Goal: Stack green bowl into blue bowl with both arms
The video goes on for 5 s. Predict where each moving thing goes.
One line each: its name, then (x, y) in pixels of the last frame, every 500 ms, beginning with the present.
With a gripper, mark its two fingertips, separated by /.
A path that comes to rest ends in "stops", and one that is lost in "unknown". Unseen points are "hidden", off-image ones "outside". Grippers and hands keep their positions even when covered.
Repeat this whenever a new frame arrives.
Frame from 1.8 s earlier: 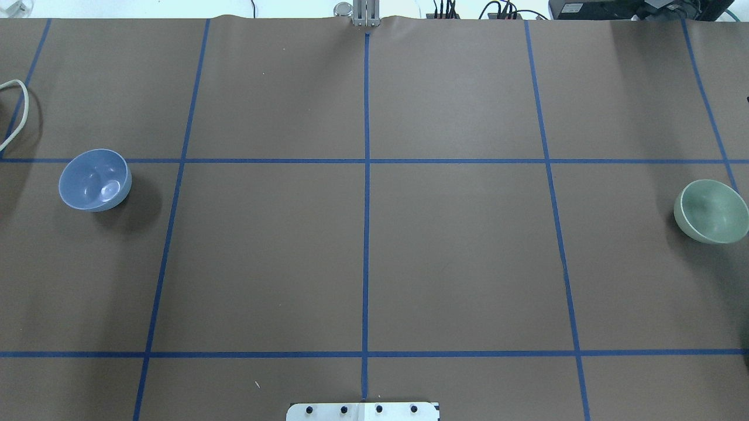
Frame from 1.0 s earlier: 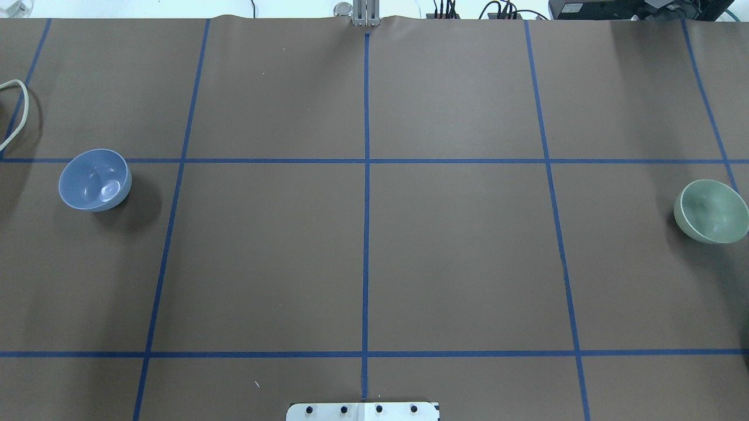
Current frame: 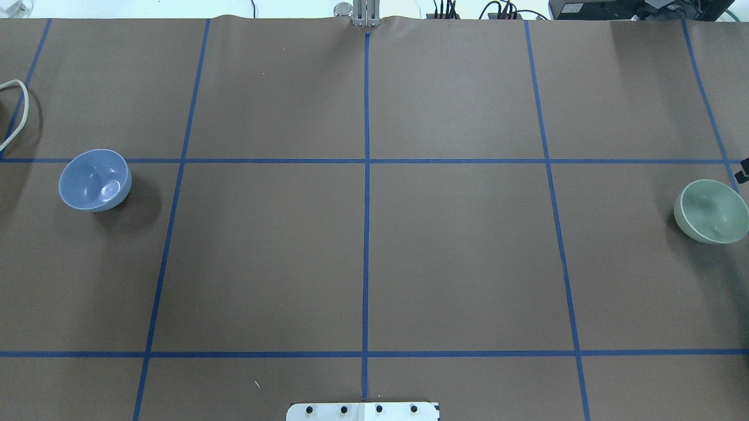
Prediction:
blue bowl: (95, 180) (95, 180) (95, 180) (95, 180) (95, 180) (95, 180) (95, 180) (95, 180) (99, 175) (107, 172) (132, 158)
green bowl: (712, 212) (712, 212) (712, 212) (712, 212) (712, 212) (712, 212) (712, 212) (712, 212) (711, 207) (704, 199) (685, 180)
robot's left gripper: outside outside/(23, 146) (10, 151)/(49, 154) (29, 152)/(68, 155) (36, 154)/(74, 157) (50, 165)/(88, 168) (57, 168)/(91, 172) (64, 170)/(90, 173) (75, 171)/(84, 172) (83, 170)/(85, 170) (108, 161)/(110, 161)
robot's right gripper: (742, 177)/outside (732, 182)/outside (728, 187)/outside (724, 190)/outside (728, 200)/outside (728, 201)/outside (729, 201)/outside (732, 203)/outside (734, 202)/(743, 201) (734, 198)/(737, 198) (713, 183)/(715, 183)

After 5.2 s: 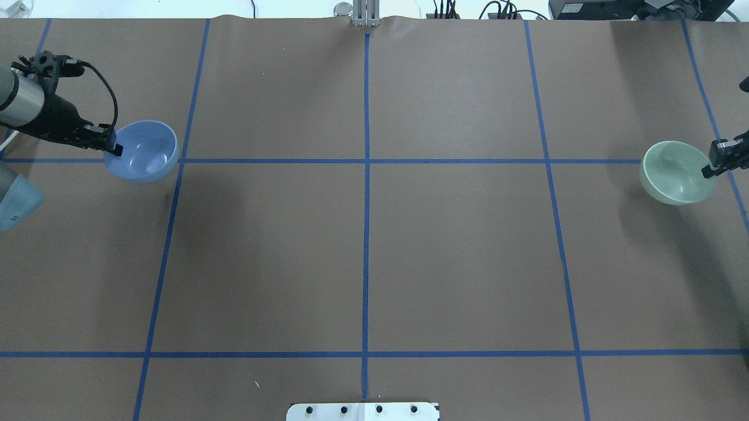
blue bowl: (140, 152) (242, 154) (312, 170) (362, 197) (368, 207) stops
green bowl: (678, 173) (640, 124) (598, 100) (553, 91) (546, 91) (545, 91) (544, 90) (487, 118) (422, 151) (369, 188) (365, 204)
robot's left gripper: (120, 151)/(122, 151) (213, 151)/(215, 150) (301, 188)/(304, 188) (332, 204)/(335, 203) (337, 212)/(339, 211) (337, 214)/(339, 214) (331, 215)/(346, 213) (274, 196)/(317, 194) (124, 150)/(166, 156) outside/(34, 127) outside/(7, 130)
robot's right gripper: (706, 173)/(709, 173) (675, 124)/(677, 125) (622, 99)/(624, 100) (582, 99)/(585, 99) (577, 99)/(579, 100) (577, 99)/(580, 100) (577, 99)/(579, 100) (536, 118)/(538, 119) (455, 159)/(458, 160) (402, 199)/(405, 200) (397, 215)/(399, 216)

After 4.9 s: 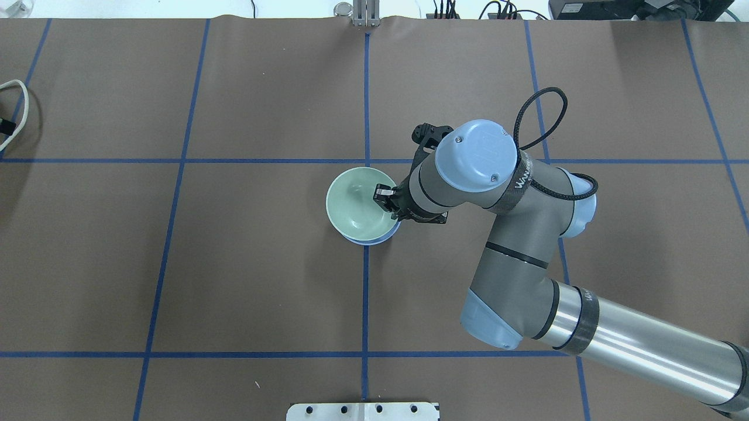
robot's left gripper: outside/(10, 129) outside outside outside outside outside outside outside outside outside outside
robot's right gripper: (395, 214)/(397, 215) (403, 212)/(405, 213) (403, 210)/(405, 211) (399, 209)/(401, 210) (395, 209)/(398, 209) (391, 208)/(398, 210) (387, 190)/(427, 202) (488, 124)/(531, 132) (654, 86)/(696, 84) outside outside

